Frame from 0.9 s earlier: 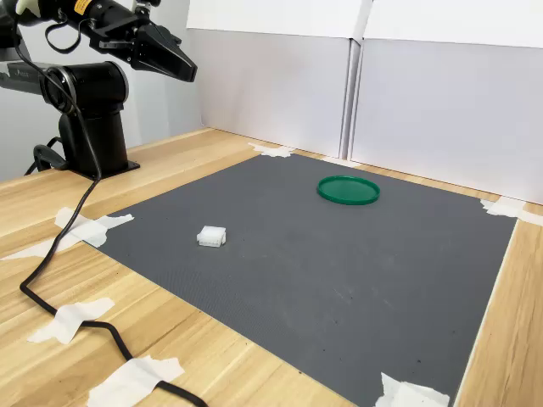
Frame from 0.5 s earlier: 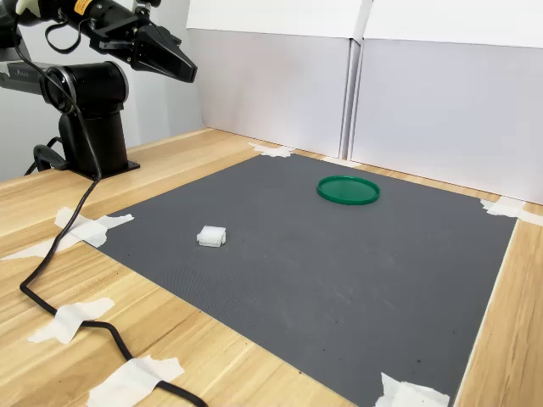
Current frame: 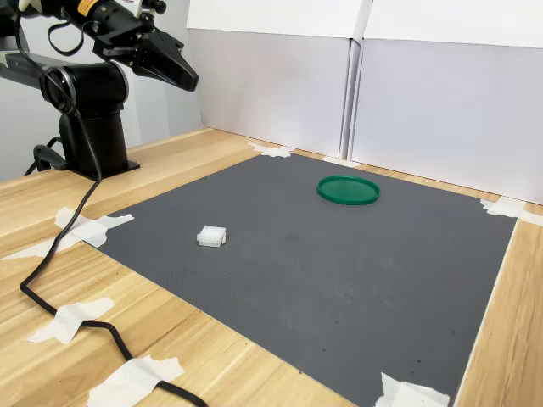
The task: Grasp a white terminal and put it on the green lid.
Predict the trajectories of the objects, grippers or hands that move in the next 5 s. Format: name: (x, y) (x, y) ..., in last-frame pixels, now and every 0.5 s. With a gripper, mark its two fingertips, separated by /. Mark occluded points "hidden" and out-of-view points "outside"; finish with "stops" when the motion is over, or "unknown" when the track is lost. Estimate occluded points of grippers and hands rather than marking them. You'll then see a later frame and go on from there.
white terminal: (211, 237) (211, 237) (211, 237) (211, 237) (211, 237) (211, 237) (211, 237) (211, 237) (211, 237) (213, 237) (251, 177)
gripper: (194, 89)/(194, 89) (209, 63)/(209, 63) (197, 91)/(197, 91) (178, 106)/(162, 115) (192, 104)/(174, 118) (200, 151)/(185, 176) (197, 175)/(193, 199) (202, 207)/(199, 236) (201, 223)/(197, 252) (203, 233)/(202, 245) (228, 179)/(231, 188)

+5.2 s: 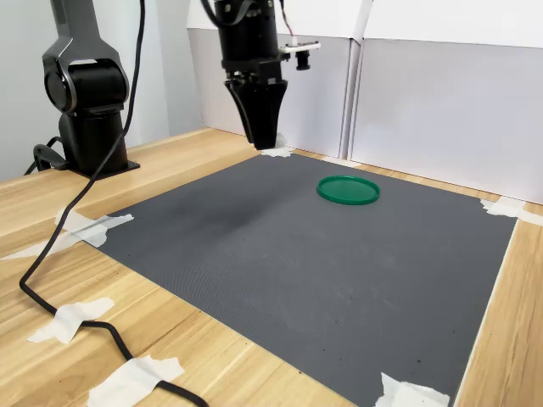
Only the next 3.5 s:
white terminal: (273, 141) hidden hidden (347, 179) stops
gripper: (258, 141)/(264, 148) (298, 122)/(307, 128) (333, 150)/(344, 156) (336, 172)/(347, 180) (332, 174)/(346, 184) (342, 132)/(364, 140) (289, 77)/(289, 77) (227, 37)/(227, 37)

